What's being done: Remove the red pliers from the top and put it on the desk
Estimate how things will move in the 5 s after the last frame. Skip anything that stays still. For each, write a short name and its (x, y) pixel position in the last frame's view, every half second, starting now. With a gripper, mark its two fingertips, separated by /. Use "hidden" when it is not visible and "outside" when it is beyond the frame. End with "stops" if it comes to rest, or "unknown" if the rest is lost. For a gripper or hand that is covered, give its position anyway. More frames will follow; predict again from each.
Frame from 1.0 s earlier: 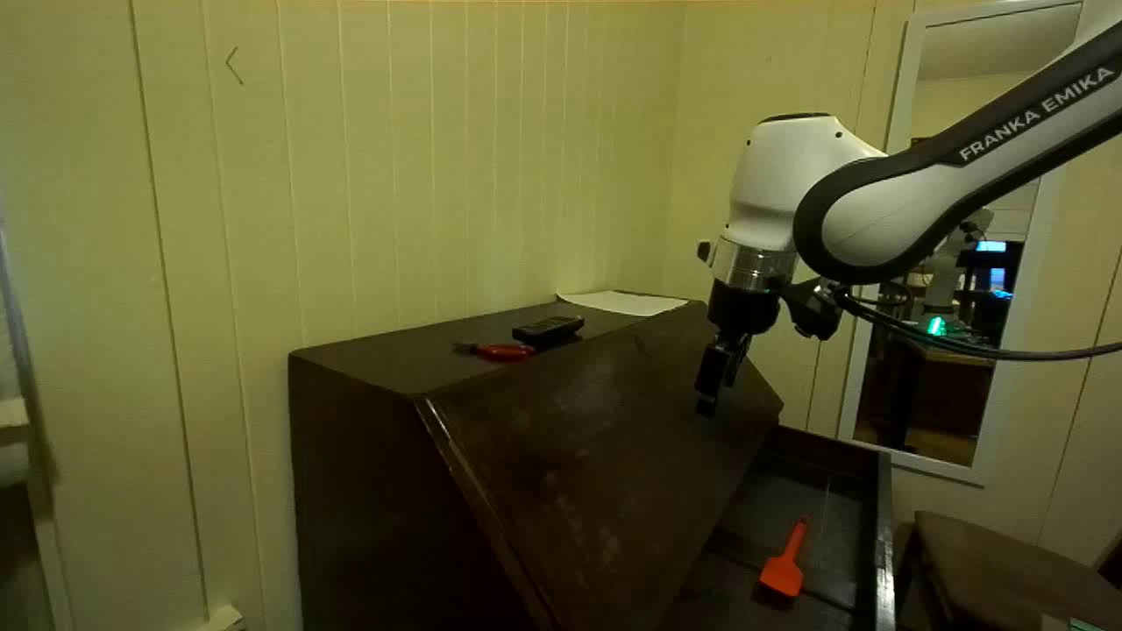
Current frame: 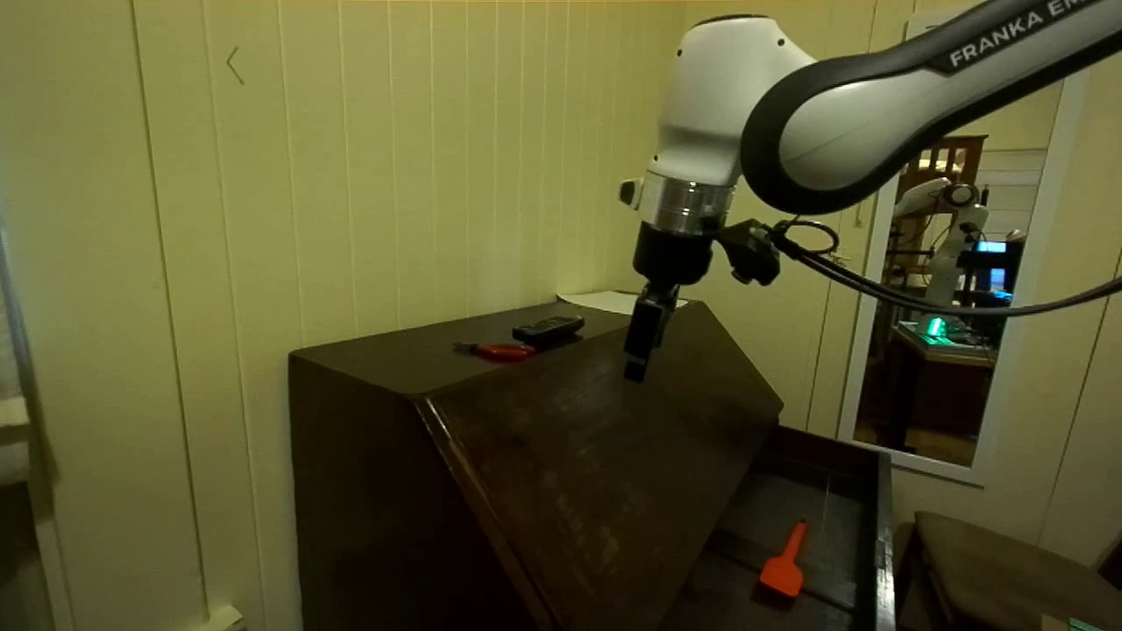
red pliers: (498, 351) (498, 351) (498, 351) (498, 351) (498, 351) (499, 351) (499, 351) (520, 349) (583, 346) (661, 355) (773, 391)
gripper: (651, 344)/(634, 377) (555, 313)/(529, 338) (510, 316)/(479, 336) (506, 321)/(476, 341) (511, 330)/(482, 350) (510, 338)/(482, 357) (506, 347)/(486, 357) (517, 346)/(498, 352) (563, 335)/(544, 332) (666, 361)/(643, 354) (781, 393)/(752, 387)

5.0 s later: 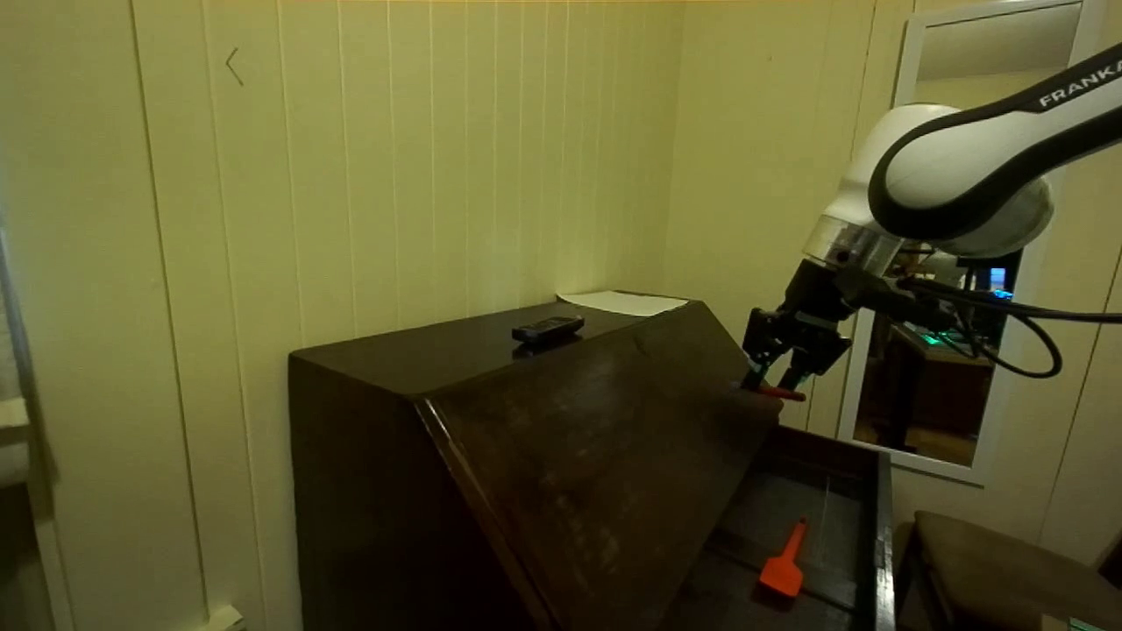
red pliers: (773, 391) (808, 381) (798, 389) (776, 455) (776, 463) (778, 466) (768, 480) (783, 507) (791, 510) stops
gripper: (781, 393)/(752, 387) (820, 382)/(788, 379) (808, 391)/(777, 387) (788, 459)/(756, 455) (800, 470)/(770, 463) (794, 472)/(765, 465) (788, 482)/(762, 471) (800, 498)/(775, 488) (808, 508)/(783, 497) (827, 510)/(783, 492) (875, 486)/(823, 477)

